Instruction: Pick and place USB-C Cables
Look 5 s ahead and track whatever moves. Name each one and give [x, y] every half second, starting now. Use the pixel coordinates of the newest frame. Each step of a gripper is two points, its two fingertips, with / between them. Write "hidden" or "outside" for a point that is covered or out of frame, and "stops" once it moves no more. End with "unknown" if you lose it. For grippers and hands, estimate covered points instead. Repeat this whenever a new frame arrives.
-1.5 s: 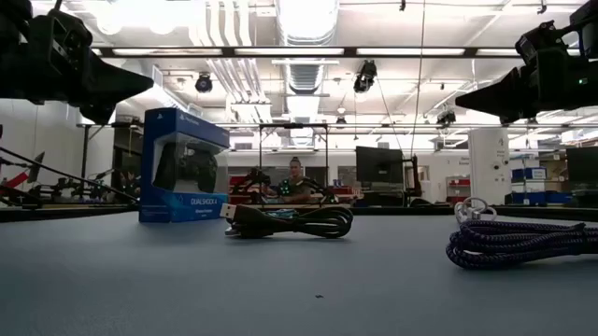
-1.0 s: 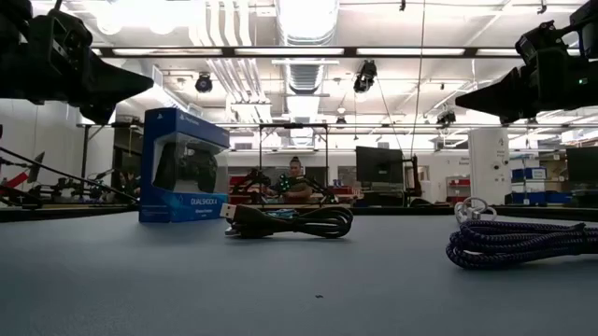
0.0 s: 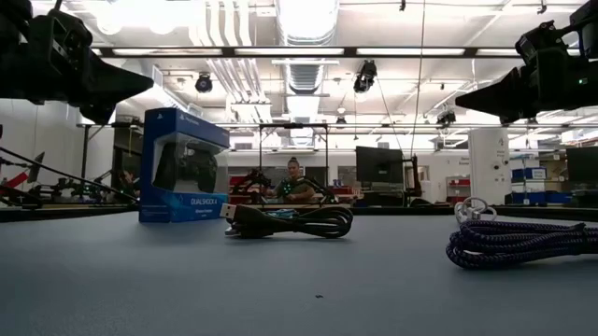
robot's left gripper: [150, 90]/[150, 90] [150, 90]/[150, 90] [150, 90]/[150, 90] [151, 83]/[151, 83] [149, 40]/[149, 40] [153, 4]/[153, 4] outside outside [244, 44]/[244, 44] [257, 150]/[257, 149] [277, 145]/[278, 137]
robot's right gripper: [453, 121]/[453, 121] [453, 121]/[453, 121] [453, 121]/[453, 121] [453, 121]/[453, 121] [451, 106]/[451, 106] [451, 105]/[451, 105] [451, 105]/[451, 105] [451, 79]/[451, 79] [452, 65]/[452, 65] [452, 70]/[452, 70] [452, 71]/[452, 71]

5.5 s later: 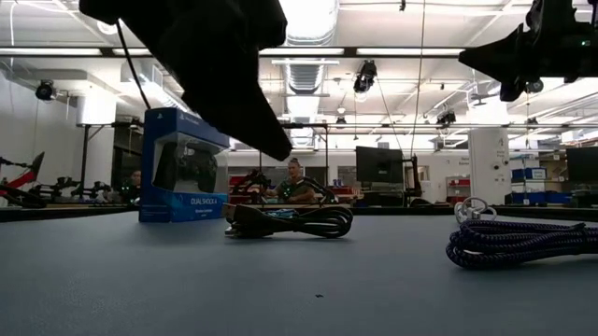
black bundled USB cable: [288, 222] [288, 222] [288, 221] [287, 218] [286, 215] [267, 166] [234, 88] [131, 31] [48, 29] hidden hidden
robot's left gripper: [280, 153]/[282, 148] [303, 175]/[308, 176] [292, 214]/[295, 223] [293, 222]/[296, 228] [293, 225]/[294, 227] [285, 181]/[285, 181] [253, 94]/[252, 92] [148, 28]/[143, 25] [20, 49]/[11, 45] outside outside
robot's right gripper: [452, 75]/[452, 75] [452, 79]/[452, 79] [452, 82]/[451, 82] [452, 84]/[452, 84] [452, 84]/[452, 84] [452, 85]/[452, 85] [452, 89]/[452, 89] stops

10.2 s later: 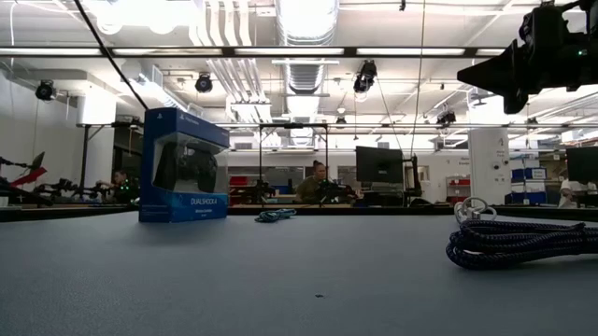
robot's left gripper: outside [83, 66]/[75, 46] [173, 107]/[173, 102] [200, 101]/[202, 103] [213, 91]/[218, 95] [215, 90]/[221, 94] [218, 86]/[224, 90] [221, 81]/[226, 86] stops
robot's right gripper: [452, 93]/[452, 93] [452, 92]/[452, 92] [453, 91]/[453, 91] [451, 88]/[451, 88] [440, 76]/[440, 76] [432, 90]/[432, 90] [472, 157]/[472, 157] [489, 192]/[489, 192] [466, 197]/[472, 198] [446, 215]/[471, 214] [449, 231]/[460, 230]

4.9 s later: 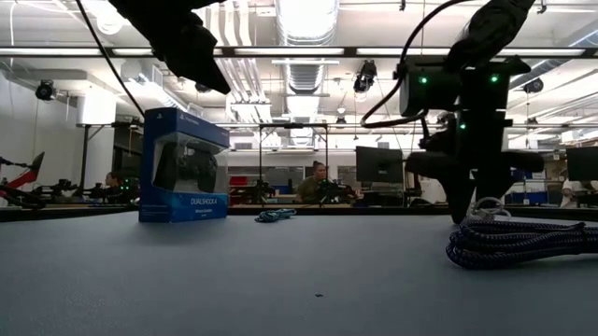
white bundled USB cable: [485, 212] [479, 208] [423, 164] [389, 114] [356, 64] [343, 39] [338, 33] [337, 35] [337, 34] [330, 41] [309, 58]
robot's left gripper: [221, 82]/[225, 87] [221, 82]/[225, 87] [246, 72]/[249, 74] [283, 40]/[287, 34] [290, 5]/outside [290, 17]/outside [310, 16]/outside [333, 9]/outside [336, 0]/outside [337, 1]/[337, 1] [342, 23]/[342, 23]
robot's right gripper: [447, 232]/[466, 230] [452, 222]/[455, 222] [400, 168]/[401, 169] [353, 92]/[353, 93] [333, 64]/[333, 65] [317, 31]/[317, 32] [311, 27]/[311, 28] [311, 30]/[311, 31] [310, 33]/[310, 34] [313, 23]/[310, 38] [364, 10]/[355, 26]

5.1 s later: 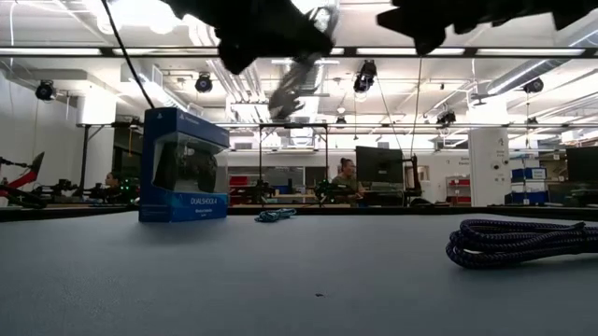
white bundled USB cable: [304, 63] [168, 37] [33, 11] hidden hidden hidden hidden hidden hidden hidden hidden
robot's left gripper: [323, 50]/[323, 49] [201, 55]/[201, 53] outside outside outside outside outside outside outside outside outside
robot's right gripper: [385, 4]/[373, 21] [402, 17]/[390, 32] [401, 38]/[389, 49] [403, 46]/[391, 56] [404, 48]/[392, 57] stops

